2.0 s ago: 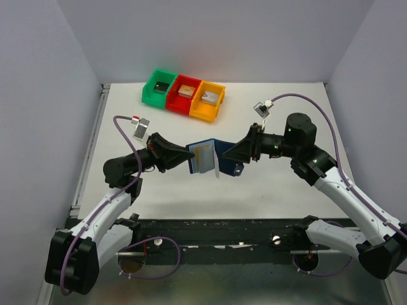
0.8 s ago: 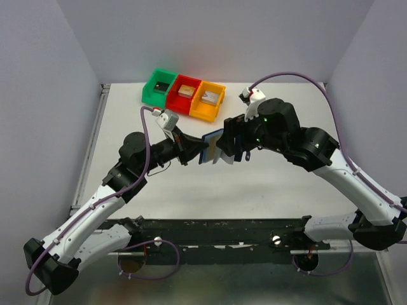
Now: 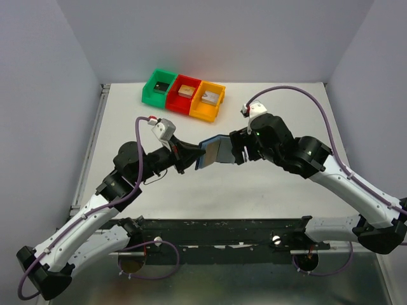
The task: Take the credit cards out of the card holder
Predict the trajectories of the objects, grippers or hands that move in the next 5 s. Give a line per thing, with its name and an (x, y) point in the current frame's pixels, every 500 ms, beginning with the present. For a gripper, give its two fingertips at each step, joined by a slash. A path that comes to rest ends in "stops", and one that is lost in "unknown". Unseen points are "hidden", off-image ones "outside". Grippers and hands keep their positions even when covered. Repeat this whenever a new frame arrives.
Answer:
blue card holder: (218, 151) (217, 160) (216, 170) (217, 173) stops
gold credit card: (211, 154) (211, 162) (211, 170) (211, 174) stops
robot's left gripper: (205, 149)/(205, 149) (202, 154)/(202, 154) (206, 163)/(206, 163) (206, 171)/(206, 171) (207, 170)/(207, 170) (207, 166)/(207, 166) (201, 167)/(209, 165) (190, 158)/(198, 156) (211, 167)/(212, 167) (210, 170)/(211, 169) (207, 172)/(208, 172)
robot's right gripper: (234, 150)/(255, 140) (247, 150)/(264, 143) (223, 161)/(233, 155) (218, 172)/(221, 171) (217, 175)/(217, 175) (221, 181)/(221, 181) (221, 182)/(221, 182) (221, 182)/(221, 182) (225, 180)/(225, 180) (219, 160)/(219, 160) (218, 168)/(218, 168)

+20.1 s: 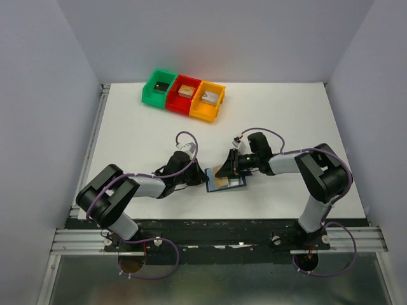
gold credit card: (221, 177) (222, 177) (224, 175) (226, 176) (227, 176) (231, 177) (236, 168) (231, 169) (223, 179) (214, 181) (206, 172)
robot's left gripper: (208, 178)/(208, 178) (208, 178)/(208, 178) (208, 178)/(208, 178) (208, 178)/(208, 178) (207, 178)/(207, 178) (207, 179)/(207, 179) (202, 177)/(209, 176) (201, 162)/(209, 163) (208, 161)/(212, 167) (211, 170)/(213, 176) (212, 178)/(212, 179)
robot's right gripper: (216, 176)/(218, 177) (218, 177)/(220, 178) (221, 175)/(222, 176) (224, 176)/(225, 177) (227, 176)/(227, 176) (232, 177)/(232, 177) (238, 168)/(238, 168) (232, 169)/(232, 169) (221, 183)/(221, 183) (218, 185)/(218, 185) (218, 186)/(218, 186)

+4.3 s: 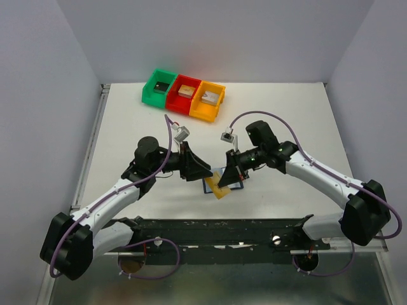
gold credit card: (218, 185) (210, 175) (202, 166) (191, 156) (170, 146) (165, 140) (163, 143) (164, 145) (164, 146) hidden (164, 146)
robot's left gripper: (210, 167)/(213, 173) (212, 176)/(213, 179) (212, 178)/(212, 178) (181, 147)/(181, 147) (160, 140)/(160, 140) (158, 134)/(158, 134) (156, 140)/(156, 140) (150, 144)/(156, 137) (156, 138)/(174, 132) (173, 154)/(189, 149) (194, 168)/(207, 165)
robot's right gripper: (219, 185)/(219, 185) (217, 185)/(217, 185) (216, 187)/(219, 184) (229, 161)/(240, 157) (233, 176)/(243, 175) (230, 176)/(240, 175) (227, 173)/(237, 172) (228, 171)/(240, 170) (235, 168)/(248, 168) (237, 173)/(250, 173) (241, 177)/(253, 177)

